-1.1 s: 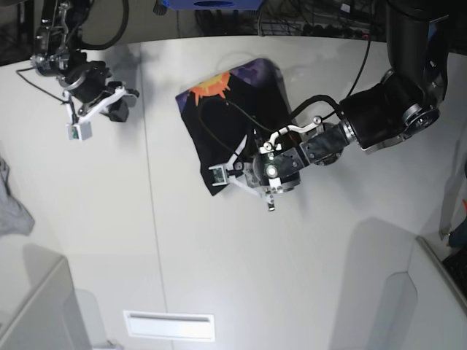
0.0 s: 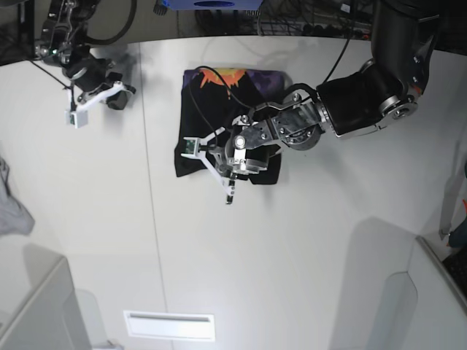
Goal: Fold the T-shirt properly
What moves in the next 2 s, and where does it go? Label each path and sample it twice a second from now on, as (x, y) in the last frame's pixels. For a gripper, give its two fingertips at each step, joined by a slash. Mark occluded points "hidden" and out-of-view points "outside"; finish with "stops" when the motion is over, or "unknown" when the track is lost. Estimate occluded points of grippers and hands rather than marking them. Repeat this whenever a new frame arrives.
robot's left gripper: (226, 160)/(227, 154) (208, 223)/(205, 185) (337, 167)/(337, 167) outside outside
robot's right gripper: (119, 112)/(118, 112) (120, 107)/(120, 107) (78, 77)/(78, 77) outside outside

